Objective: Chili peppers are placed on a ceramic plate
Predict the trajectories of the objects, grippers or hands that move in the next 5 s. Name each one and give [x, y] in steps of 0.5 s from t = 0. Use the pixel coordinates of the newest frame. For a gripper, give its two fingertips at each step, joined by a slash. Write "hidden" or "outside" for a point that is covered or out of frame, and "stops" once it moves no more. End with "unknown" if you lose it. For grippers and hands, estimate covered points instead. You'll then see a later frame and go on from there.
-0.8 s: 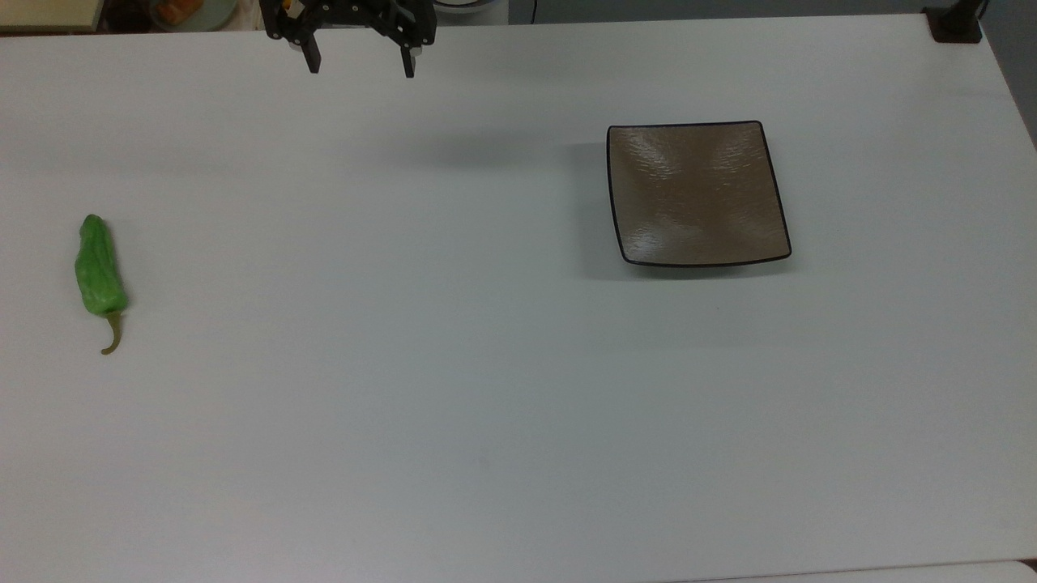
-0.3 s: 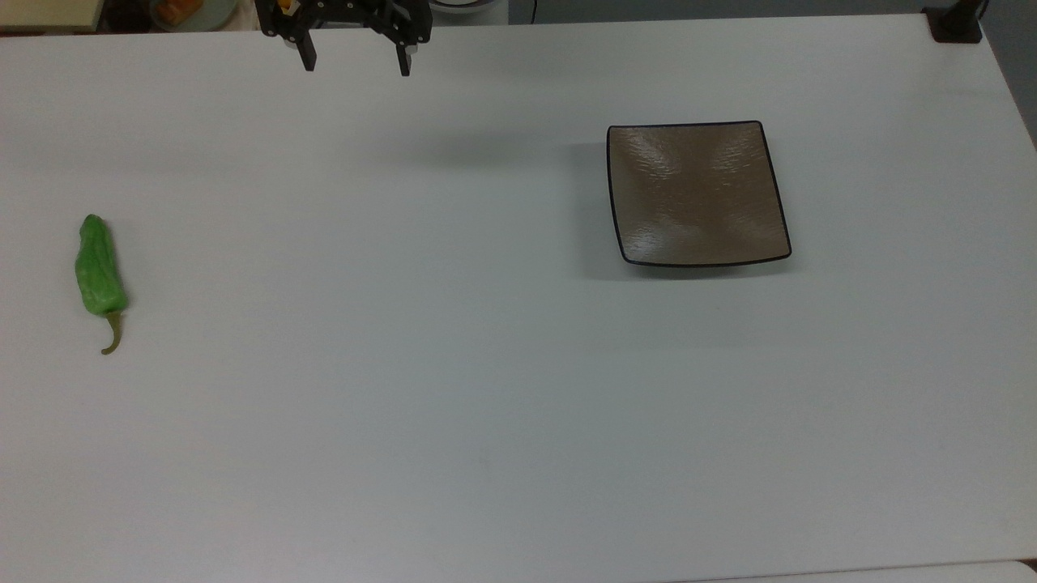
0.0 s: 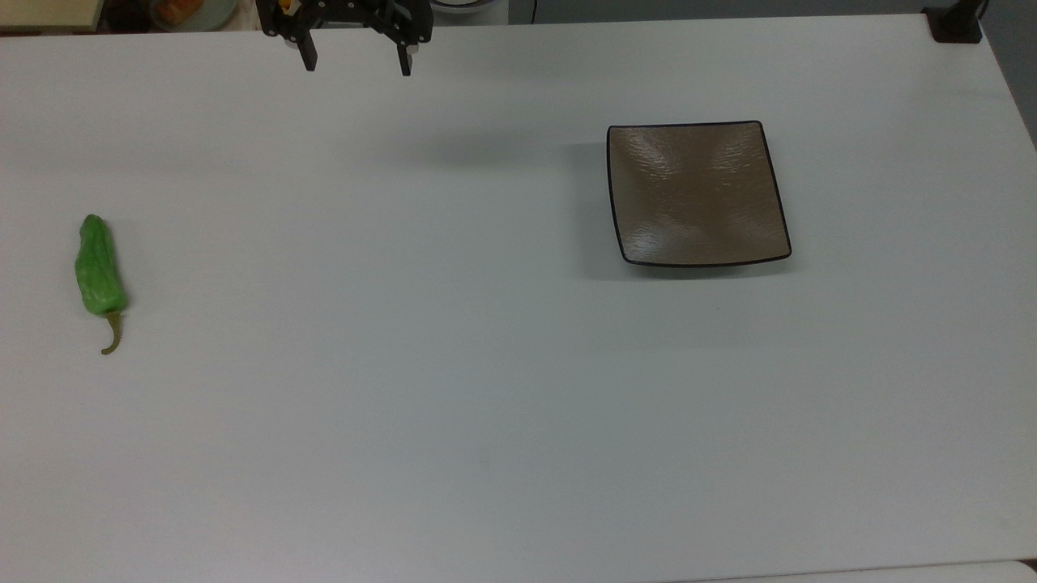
black two-finger gripper: [311, 70]/[407, 75] [246, 112]/[345, 118] [152, 146]/[255, 157] [81, 197]/[181, 214] [63, 235]/[154, 254] [42, 244]/[129, 265] [37, 256]/[121, 277] [48, 270]/[117, 288] [59, 278]/[102, 291] [60, 282]/[98, 293] [89, 275]/[125, 287]

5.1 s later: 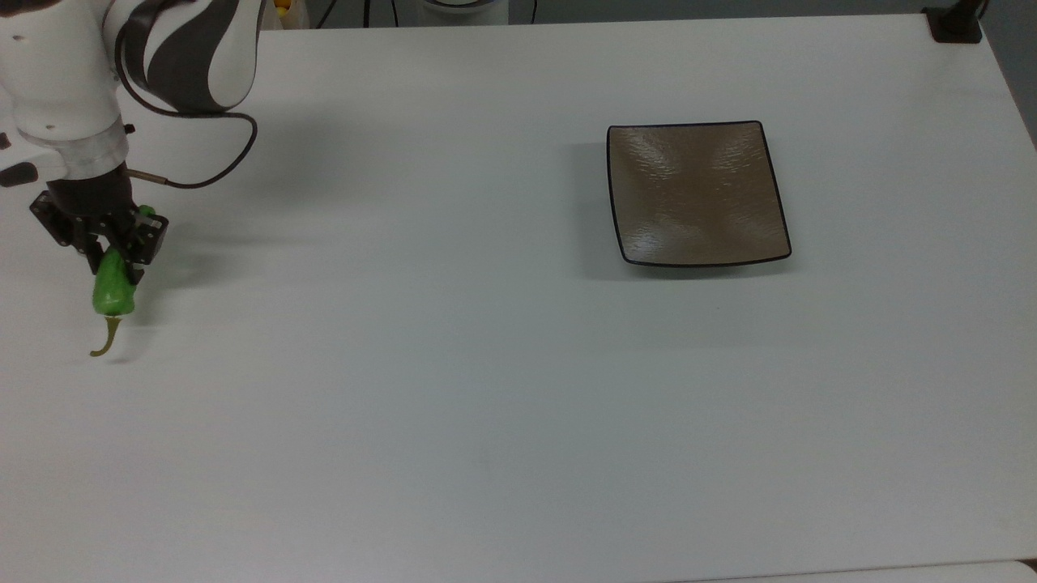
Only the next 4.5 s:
green chili pepper: [118, 275] [203, 265] [322, 228] [469, 216] [612, 184] [694, 174] [720, 183] stops
black two-finger gripper: [97, 274]/[133, 285] [183, 263]/[217, 271] [304, 230]/[338, 236] [448, 216]/[485, 221] [588, 184]/[628, 185] [668, 165]/[718, 162] [664, 157]/[740, 150] [631, 145]/[711, 136] [496, 88]/[579, 84] [378, 75]/[468, 81]

